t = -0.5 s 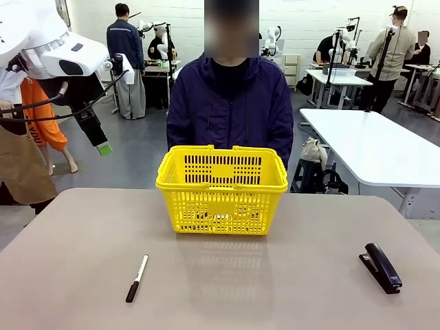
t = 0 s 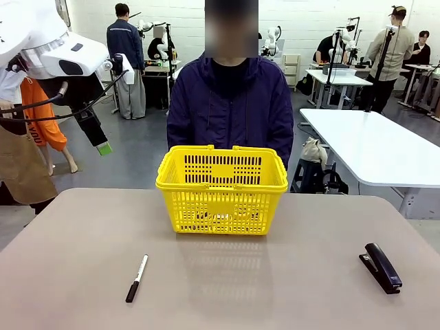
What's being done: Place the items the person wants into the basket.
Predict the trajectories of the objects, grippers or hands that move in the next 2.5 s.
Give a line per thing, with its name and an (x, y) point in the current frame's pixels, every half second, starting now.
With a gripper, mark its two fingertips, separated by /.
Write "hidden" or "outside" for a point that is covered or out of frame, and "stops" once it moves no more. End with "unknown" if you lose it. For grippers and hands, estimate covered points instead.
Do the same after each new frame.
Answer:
robot's left gripper: (103, 152)/(93, 129) (50, 129)/(51, 113) outside outside stops

